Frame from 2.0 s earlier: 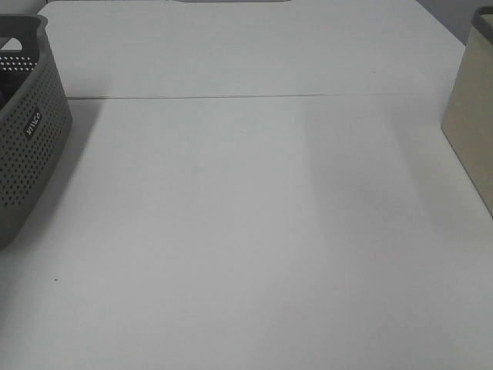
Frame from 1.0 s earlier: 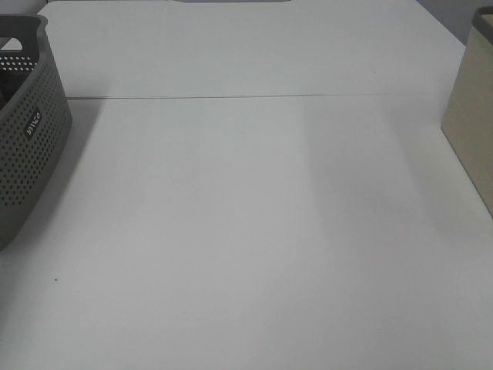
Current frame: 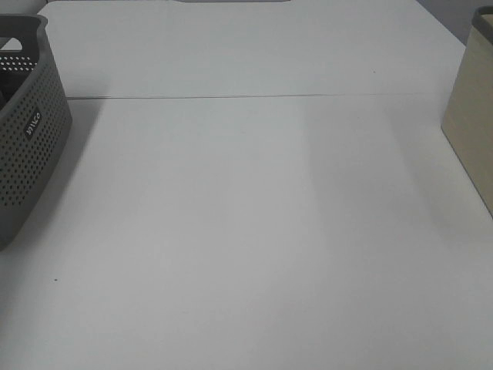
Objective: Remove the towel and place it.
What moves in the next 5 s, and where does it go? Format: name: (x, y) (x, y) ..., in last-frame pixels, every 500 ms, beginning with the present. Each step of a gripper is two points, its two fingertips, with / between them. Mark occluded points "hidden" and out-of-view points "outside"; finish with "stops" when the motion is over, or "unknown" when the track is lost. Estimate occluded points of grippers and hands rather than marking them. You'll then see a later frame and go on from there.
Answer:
dark gray towel: (6, 89) (6, 89) (6, 89) (6, 89) (6, 89) (6, 89) (6, 89) (6, 89) (6, 85) (17, 72) (71, 54)

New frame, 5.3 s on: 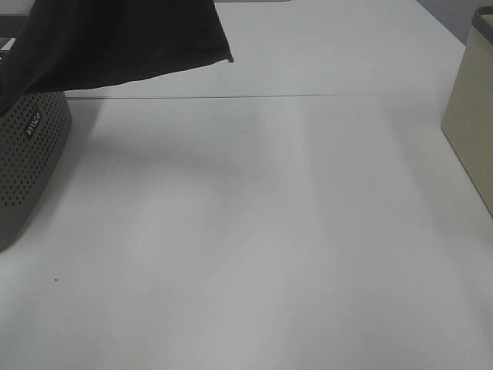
dark gray towel: (108, 42) (141, 48) (161, 56) (176, 63) (176, 61) (176, 61) (176, 63) (181, 60) (216, 62) (274, 72) (271, 71)
right gripper: outside (410, 92)/(412, 74) (332, 69)/(334, 54) (270, 69)/(272, 58) (249, 101)/(253, 89) (248, 104)/(251, 92) (253, 92)/(255, 83) (269, 88)/(270, 81) outside outside outside

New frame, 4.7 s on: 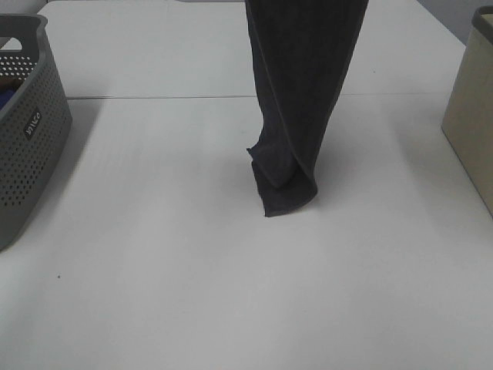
dark gray towel: (300, 77) (244, 66) (240, 58) (251, 53) (243, 49) (237, 46) (245, 46) (246, 57) (249, 63) (240, 64) (225, 81)

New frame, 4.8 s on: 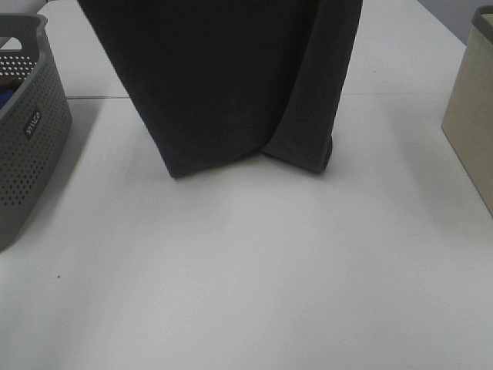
dark gray towel: (230, 71) (219, 96) (233, 170) (240, 247) (240, 267) (240, 264) (241, 266) stops
left gripper: outside outside outside outside outside (55, 368)/(62, 368) outside outside outside outside (96, 147)/(152, 143)
right gripper: outside outside (439, 139)/(445, 143) (435, 249)/(442, 255) (431, 328)/(439, 332) (428, 368)/(436, 368) outside outside outside outside (360, 119)/(393, 118)

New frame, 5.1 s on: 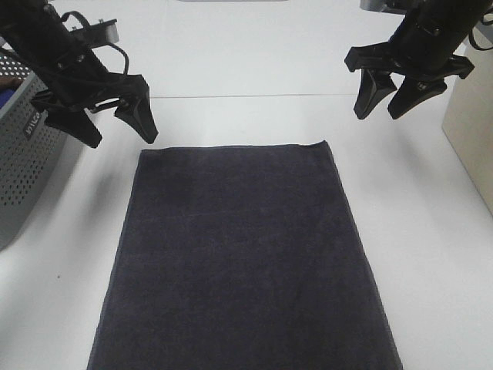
dark gray towel: (242, 270) (242, 270) (242, 270) (242, 270) (242, 270) (242, 270) (242, 270) (243, 266) (242, 250) (240, 239) (236, 232)
left gripper: (96, 147)/(152, 143) (85, 158)/(142, 154) (104, 156)/(154, 148) (121, 163)/(168, 152) (125, 168)/(170, 155) (149, 165)/(198, 156) (165, 164)/(195, 160) (178, 158)/(183, 157) (176, 114)/(180, 112) (171, 87)/(176, 84) (166, 71)/(171, 69)
right gripper: (360, 119)/(393, 118) (338, 135)/(381, 133) (316, 155)/(353, 155) (315, 156)/(350, 161) (314, 156)/(348, 161) (292, 156)/(324, 159) (302, 156)/(313, 158) (307, 146)/(312, 147) (310, 103)/(314, 104) (310, 81)/(314, 83) (310, 65)/(314, 67)

